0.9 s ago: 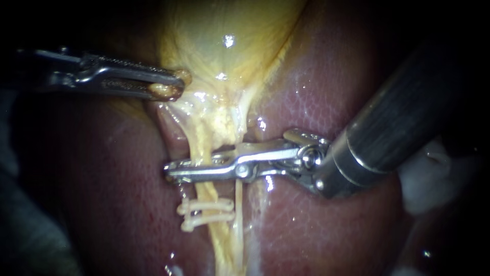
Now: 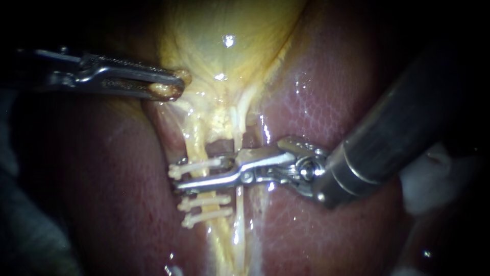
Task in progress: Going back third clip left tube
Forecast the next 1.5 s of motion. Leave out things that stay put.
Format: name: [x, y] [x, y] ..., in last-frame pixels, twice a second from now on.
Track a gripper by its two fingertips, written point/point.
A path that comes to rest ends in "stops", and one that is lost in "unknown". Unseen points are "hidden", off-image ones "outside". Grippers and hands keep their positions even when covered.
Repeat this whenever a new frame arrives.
left gripper: [189, 78]/[181, 93] [189, 78]/[180, 93] [188, 78]/[180, 93] [205, 85]/[197, 98]
right gripper: [172, 165]/[176, 187] [235, 153]/[236, 194] [277, 139]/[275, 187] [288, 135]/[287, 184]

